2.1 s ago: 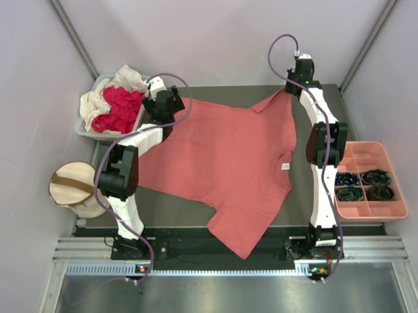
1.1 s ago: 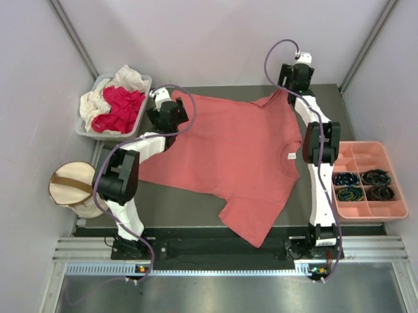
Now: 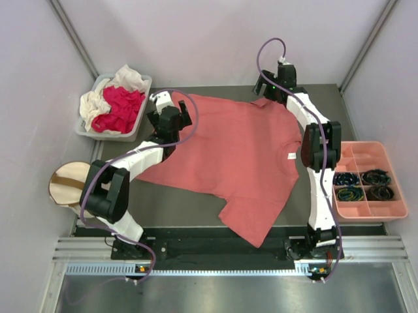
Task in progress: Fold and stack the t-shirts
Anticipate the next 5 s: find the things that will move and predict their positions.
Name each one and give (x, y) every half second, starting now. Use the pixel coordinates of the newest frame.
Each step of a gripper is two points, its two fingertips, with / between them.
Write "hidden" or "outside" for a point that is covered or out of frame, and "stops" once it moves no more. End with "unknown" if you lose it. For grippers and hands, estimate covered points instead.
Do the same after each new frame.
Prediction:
robot's left gripper: (163, 120)/(184, 113) (162, 120)/(183, 113) (162, 121)/(183, 115) (161, 122)/(181, 115) (160, 123)/(180, 116) (160, 123)/(180, 116) (161, 131)/(182, 124) (160, 143)/(181, 136) (160, 143)/(181, 136) stops
robot's right gripper: (252, 92)/(269, 98) (252, 104)/(268, 111) (251, 102)/(267, 110) (251, 96)/(265, 105) (249, 85)/(257, 96) (252, 93)/(258, 103) (266, 104)/(284, 113) (279, 135)/(299, 144) (284, 120)/(303, 127) (282, 116)/(300, 122) (288, 117)/(294, 119)

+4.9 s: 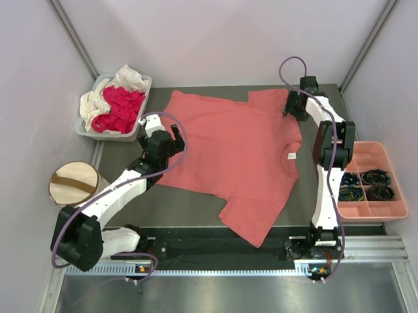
coral red t-shirt: (228, 153) (228, 153) (236, 147) (240, 144) stops
robot's left gripper: (159, 145)/(180, 138) (158, 148)/(180, 141) (157, 150)/(178, 144) (157, 152)/(178, 146) (158, 154)/(179, 147) (160, 159)/(181, 152) (162, 159)/(182, 153) (163, 160)/(184, 154) (164, 161)/(185, 155) (161, 161)/(182, 154) (154, 169)/(168, 162)
robot's right gripper: (285, 116)/(296, 119) (291, 118)/(291, 118) (297, 107)/(297, 107) (295, 91)/(310, 95) (289, 91)/(310, 98) (283, 172)/(305, 182) (274, 206)/(296, 217) (279, 213)/(296, 226) (287, 218)/(294, 224) (289, 221)/(289, 221) (287, 219)/(287, 219)

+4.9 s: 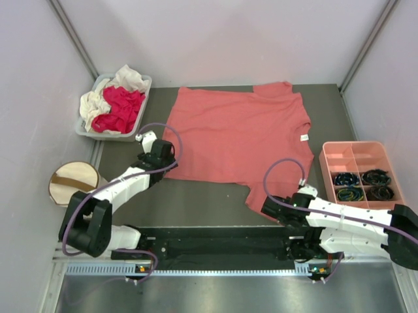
coral red t-shirt: (242, 142) (242, 142) (242, 142) (242, 141) (241, 141) (238, 142) (235, 142) (234, 138) (234, 136) stops
robot's left gripper: (156, 169)/(171, 162) (157, 177)/(168, 170) (153, 182)/(164, 175) (154, 178)/(164, 172) (158, 174)/(158, 174) (152, 177)/(152, 177) (148, 179)/(148, 179) (153, 171)/(153, 171) (153, 155)/(153, 155) (155, 149)/(155, 149) (156, 143)/(156, 143)
robot's right gripper: (287, 219)/(287, 219) (285, 218)/(285, 218) (284, 218)/(284, 218) (285, 218)/(285, 218) (285, 216)/(285, 216) (287, 197)/(287, 197) (297, 180)/(297, 180) (316, 173)/(316, 173) (307, 159)/(307, 159) (307, 150)/(307, 150) (304, 138)/(304, 138)

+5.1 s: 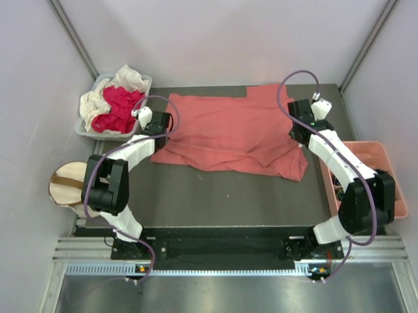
robot's left gripper: (157, 141)/(157, 141) (157, 141)/(157, 141) (156, 143)/(156, 143) (156, 141)/(156, 141) (157, 139)/(157, 139) (145, 140)/(158, 132) (144, 148)/(161, 136) (147, 156)/(164, 145) stops
robot's right gripper: (302, 136)/(302, 136) (297, 136)/(297, 136) (300, 133)/(300, 133) (298, 132)/(298, 132) (300, 129)/(300, 129) (304, 125)/(312, 129) (271, 133)/(289, 139) (261, 146)/(272, 149) (258, 152)/(267, 154) (258, 156)/(266, 158) (260, 156)/(265, 157)

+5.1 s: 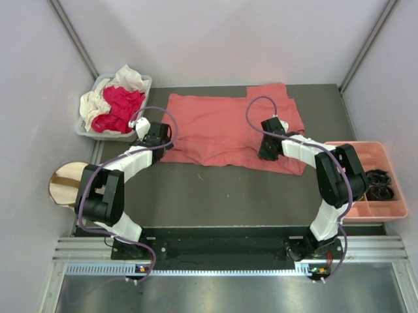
robot's left gripper: (146, 157)/(164, 145) (146, 157)/(164, 145) (146, 157)/(163, 146) (145, 160)/(163, 149) (144, 161)/(161, 150) (143, 163)/(161, 152) (143, 163)/(161, 152) (143, 163)/(161, 152) (143, 163)/(161, 152) (143, 163)/(161, 152) (144, 165)/(159, 156)
robot's right gripper: (260, 156)/(265, 157) (262, 154)/(262, 154) (259, 140)/(259, 140) (252, 131)/(252, 131) (249, 123)/(261, 124) (285, 142)/(298, 145) (289, 165)/(302, 169) (291, 169)/(303, 173) (293, 170)/(303, 174) (296, 168)/(297, 168) (297, 168)/(297, 168)

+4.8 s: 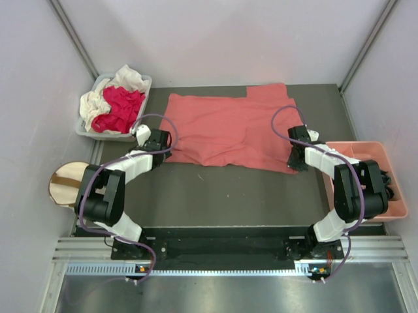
coral red t-shirt: (232, 130) (232, 130) (232, 130) (233, 133) (233, 140) (232, 146) (231, 153) stops
robot's left gripper: (143, 165)/(161, 154) (148, 162)/(156, 157) (152, 159)/(152, 159) (147, 163)/(147, 163) (146, 171)/(146, 171) (142, 186)/(142, 186) (143, 195)/(143, 195) (136, 201)/(148, 185) (138, 175)/(151, 161) (143, 172)/(157, 161) (145, 173)/(158, 163)
robot's right gripper: (297, 168)/(297, 168) (296, 168)/(296, 168) (299, 168)/(299, 168) (306, 167)/(306, 167) (306, 173)/(306, 173) (308, 182)/(308, 182) (309, 187)/(309, 187) (305, 178)/(321, 189) (301, 169)/(318, 180) (285, 173)/(302, 182) (283, 184)/(300, 192)

